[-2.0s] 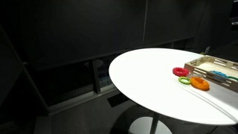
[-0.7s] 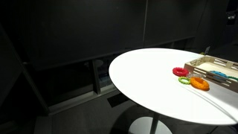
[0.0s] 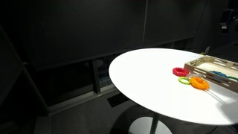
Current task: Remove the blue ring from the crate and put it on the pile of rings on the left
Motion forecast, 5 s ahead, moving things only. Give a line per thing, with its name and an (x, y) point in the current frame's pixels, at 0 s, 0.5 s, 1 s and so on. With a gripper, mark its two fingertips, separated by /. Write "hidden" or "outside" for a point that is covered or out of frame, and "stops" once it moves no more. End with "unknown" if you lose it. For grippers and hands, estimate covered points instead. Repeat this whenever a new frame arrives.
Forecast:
gripper: outside/(226, 34) (237, 38)/(224, 40) (237, 39)/(224, 41) (234, 46)/(222, 47) (234, 57)/(222, 59) (233, 64)/(222, 67) (233, 66)/(223, 69) (231, 67)/(221, 71) (228, 69)/(219, 73) (227, 71)/(218, 74) (225, 74)/(220, 76)

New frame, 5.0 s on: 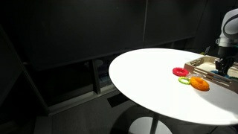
blue ring: (220, 75) (219, 74) (218, 70) (216, 67) (214, 67) (212, 70) (210, 71) (210, 71) (207, 72) (204, 72) (200, 72)
gripper: (225, 74)/(220, 76) (224, 74)/(220, 75) (223, 69)/(220, 70) (221, 67)/(218, 68) (219, 65)/(216, 67) (216, 69)/(213, 70) (215, 71)/(211, 72) (214, 72)/(211, 72) (214, 72)/(210, 73) (208, 70)/(205, 71) (205, 71)/(202, 72)

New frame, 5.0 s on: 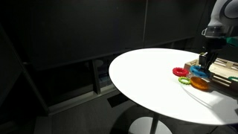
gripper: (205, 71)/(202, 72) (207, 69)/(199, 71) (206, 63)/(196, 66) (204, 60)/(194, 62) (203, 61)/(193, 63) (203, 64)/(193, 66) (200, 65)/(190, 67) (197, 67)/(190, 69) (193, 68)/(192, 68) (192, 68)/(191, 68) (190, 67)/(189, 68)

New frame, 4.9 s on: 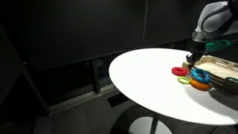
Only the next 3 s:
wooden crate: (215, 73) (212, 70) (209, 68) (206, 68) stops
dark green ring: (233, 80) (229, 76) (222, 72) (218, 71) stops
gripper: (191, 67)/(190, 68) (189, 67)/(188, 67) (186, 66)/(185, 66) (183, 63)/(181, 65) (186, 59)/(181, 64) (195, 59)/(189, 62) (210, 55)/(203, 57)

